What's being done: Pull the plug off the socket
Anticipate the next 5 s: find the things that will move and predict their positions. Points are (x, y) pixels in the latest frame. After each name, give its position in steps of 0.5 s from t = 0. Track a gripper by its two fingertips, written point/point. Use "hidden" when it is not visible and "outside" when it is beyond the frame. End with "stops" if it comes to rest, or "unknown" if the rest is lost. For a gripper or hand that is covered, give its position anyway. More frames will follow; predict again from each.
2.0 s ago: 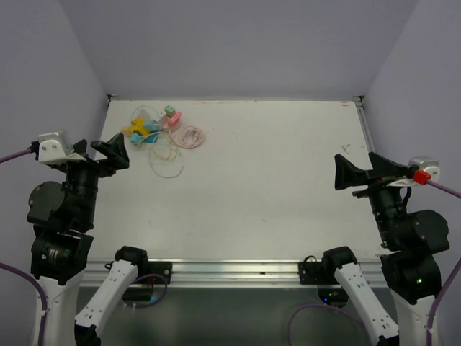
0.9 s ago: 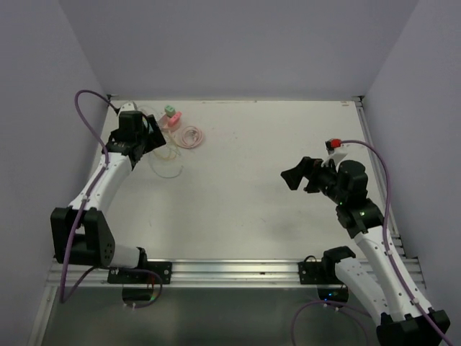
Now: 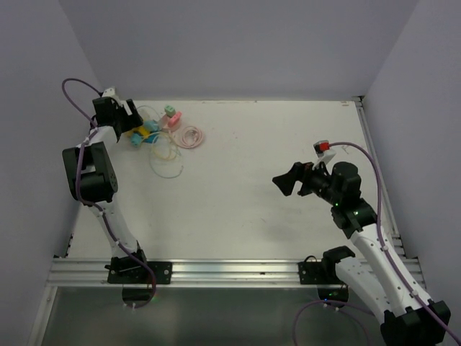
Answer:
yellow cube socket with blue end: (143, 130) (146, 135) (154, 142) (174, 158) (172, 159) (172, 159) (172, 159) (173, 159) (187, 171) (205, 186) (205, 187)
teal charger plug with cable: (151, 125) (153, 129) (159, 136) (175, 147) (177, 148) (177, 148) (177, 148) (179, 148) (193, 160) (211, 176) (211, 179)
teal plug adapter: (136, 140) (136, 143) (148, 153) hidden (173, 168) (173, 168) (173, 168) (174, 167) (186, 179) (201, 196) (202, 199)
white plug adapter: (143, 115) (145, 118) (148, 125) hidden hidden hidden hidden hidden hidden hidden hidden
yellow charger plug with cable: (127, 130) hidden hidden hidden (157, 167) (156, 167) (156, 167) (157, 167) (170, 177) (185, 190) (185, 192)
robot's left gripper: (124, 126)/(142, 120) (131, 127)/(142, 123) (140, 145)/(148, 142) (175, 177)/(186, 174) (154, 157)/(176, 149) (153, 162)/(175, 157) (156, 159)/(176, 154) (157, 157)/(174, 153) (170, 164)/(185, 161) (188, 182)/(206, 182) (184, 181)/(204, 177)

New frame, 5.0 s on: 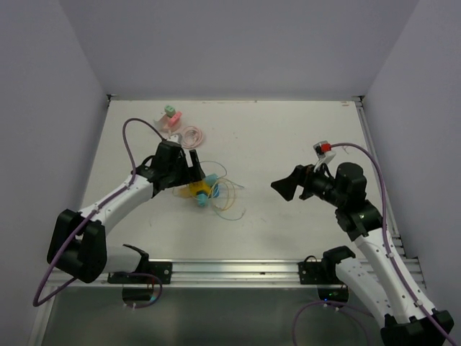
yellow cube socket with blue end: (205, 187) (205, 188) (205, 188) (205, 188) (206, 187) (205, 176) (200, 157) (208, 161) (217, 165) (219, 167) (219, 170)
teal charger plug with cable: (211, 180) (212, 180) (212, 180) (213, 181) (214, 179) (214, 169) (208, 151) (216, 157) (224, 163) (226, 166) (225, 168)
teal plug adapter: (202, 200) (202, 200) (203, 201) (203, 201) (205, 200) (206, 189) (198, 172) (204, 178) (211, 184) (213, 185) (212, 188)
yellow charger plug with cable: (185, 192) (185, 192) (186, 192) (186, 192) (187, 191) (187, 181) (179, 160) hidden hidden hidden hidden
robot's left gripper: (184, 180)/(204, 176) (186, 178)/(205, 172) (190, 178)/(208, 174) (193, 179)/(207, 175) (194, 178)/(207, 174) (194, 172)/(207, 167) (188, 143)/(203, 141) (200, 148)/(215, 151) (203, 156)/(217, 157) stops
robot's right gripper: (272, 183)/(289, 177) (270, 182)/(286, 176) (269, 181)/(285, 176) (266, 179)/(282, 174) (247, 190)/(262, 184) (205, 198)/(222, 190) (218, 178)/(238, 170) (231, 176)/(251, 167) (224, 175)/(241, 169) (218, 173)/(230, 171) (219, 172)/(228, 171)

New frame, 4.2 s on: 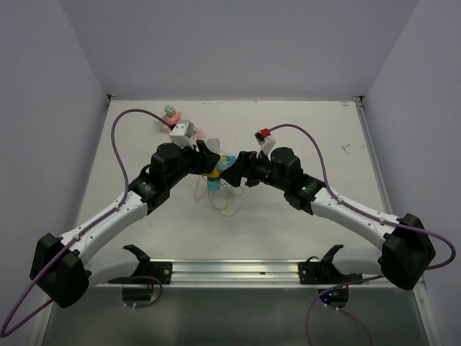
yellow cube socket with blue end: (220, 166) (219, 168) (219, 171) (219, 173) (210, 173) (201, 174) (202, 176) (208, 180) (210, 182) stops
teal charger plug with cable: (226, 164) (226, 167) (225, 169) (225, 171) (252, 164) (279, 157) hidden hidden hidden (264, 189) (264, 189)
teal plug adapter: (213, 184) (213, 186) (212, 189) (212, 191) (203, 191) (194, 190) (195, 192) (200, 194) (202, 195) stops
robot's left gripper: (205, 154)/(218, 155) (204, 158)/(218, 159) (203, 158)/(217, 159) (202, 160)/(216, 161) (178, 161)/(193, 161) (182, 163)/(197, 163) (188, 168)/(203, 169) (196, 168)/(210, 169) (198, 168)/(212, 170) (198, 162)/(220, 165) (200, 175)/(216, 176)
robot's right gripper: (220, 175)/(235, 171) (218, 171)/(230, 169) (219, 172)/(227, 171) (222, 175)/(230, 175) (234, 174)/(243, 173) (276, 156)/(286, 159) (274, 170)/(284, 172) (267, 179)/(277, 179) (266, 186)/(280, 186) (261, 184)/(281, 183) (261, 182)/(282, 181)

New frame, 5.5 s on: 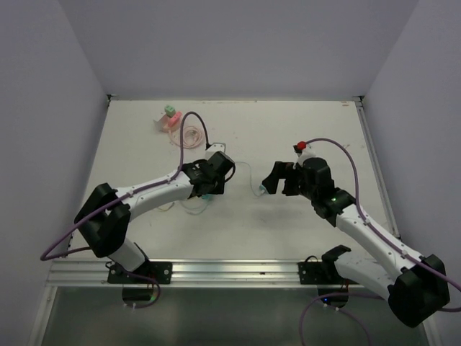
yellow cube socket with blue end: hidden (212, 182) (214, 181) (213, 177) (214, 177) (214, 177) (214, 177) (213, 176) (211, 161) (210, 158) (209, 156)
teal charger plug with cable: (264, 189) (264, 189) (267, 186) (278, 197) (280, 200) (280, 200) (280, 200) (280, 200) (280, 200) hidden hidden
teal plug adapter: (206, 193) (206, 193) (208, 192) hidden (212, 189) (212, 189) (212, 189) (212, 187) (209, 175) (209, 173) (208, 171)
yellow charger plug with cable: hidden hidden hidden hidden hidden (194, 182) (194, 182) (194, 180) (192, 168) stops
robot's left gripper: (210, 186)/(219, 187) (212, 186)/(212, 186) (247, 175)/(247, 175) (283, 193)/(284, 194) (254, 182)/(275, 189) (201, 166)/(226, 167) (196, 172)/(217, 172) (199, 171)/(215, 170) (193, 159)/(210, 156) (192, 158)/(208, 153) (190, 157)/(206, 151)
robot's right gripper: (263, 182)/(284, 181) (264, 184)/(285, 183) (272, 182)/(295, 181) (303, 170)/(327, 175) (302, 171)/(326, 177) (289, 174)/(313, 177) (280, 177)/(303, 178) (274, 182)/(296, 182) (245, 194)/(262, 189) (215, 211)/(227, 203) (211, 218)/(221, 210)

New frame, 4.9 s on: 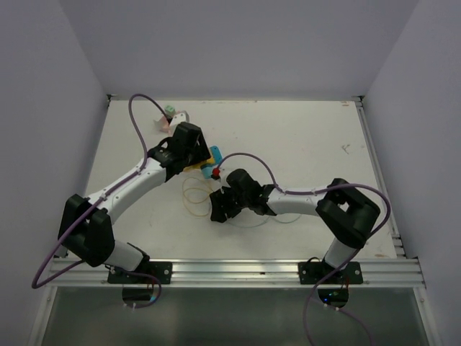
yellow cube socket with blue end: (209, 156) (210, 155) (212, 154) (213, 152) (211, 148) (204, 138) (203, 132) (215, 142) (224, 158) (227, 170) (229, 177)
teal plug adapter: (207, 172) (208, 171) (209, 169) (210, 168) (213, 173) (220, 185) (233, 189) hidden (261, 194) stops
white plug adapter: hidden hidden hidden hidden hidden hidden hidden (198, 126) (210, 138) (218, 148) (224, 155)
robot's left gripper: (190, 157)/(206, 151) (191, 155)/(207, 148) (193, 158)/(208, 151) (194, 154)/(208, 147) (196, 156)/(210, 149) (201, 153)/(214, 147) (181, 134)/(194, 125) (196, 141)/(211, 138) (204, 157)/(218, 157) (208, 159)/(221, 163) (213, 165)/(225, 171)
robot's right gripper: (211, 218)/(221, 211) (206, 192)/(221, 183) (203, 177)/(220, 173) (204, 173)/(213, 171) (208, 176)/(217, 174) (213, 176)/(221, 175) (226, 201)/(235, 199) (256, 188)/(266, 187) (256, 191)/(267, 191) (252, 187)/(271, 185) (239, 159)/(260, 159)

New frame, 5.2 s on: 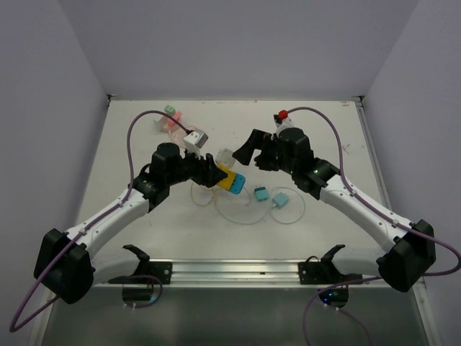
yellow cube socket with blue end: (230, 180) (234, 183) (236, 183) (236, 184) (235, 191) (233, 209) (229, 217) (227, 203) (223, 189) (222, 183) (223, 174)
white plug adapter: (225, 158) (230, 163) (232, 164) (232, 164) (233, 163) (248, 139) (262, 126) (271, 149) (275, 171) (278, 180) (278, 180)
robot's left gripper: (215, 167)/(226, 174) (219, 170)/(230, 178) (220, 169)/(232, 178) (220, 172)/(232, 180) (220, 176)/(231, 185) (220, 184)/(231, 191) (215, 204)/(226, 211) (211, 185)/(224, 189) (204, 175)/(217, 177) (203, 174)/(216, 176) (203, 165)/(217, 165)
robot's right gripper: (234, 154)/(255, 158) (221, 157)/(241, 165) (223, 158)/(237, 165) (223, 159)/(238, 165) (223, 162)/(237, 167) (230, 151)/(244, 156) (255, 118)/(270, 126) (268, 168)/(284, 171) (268, 179)/(285, 180) (264, 173)/(286, 174) (244, 165)/(262, 165)

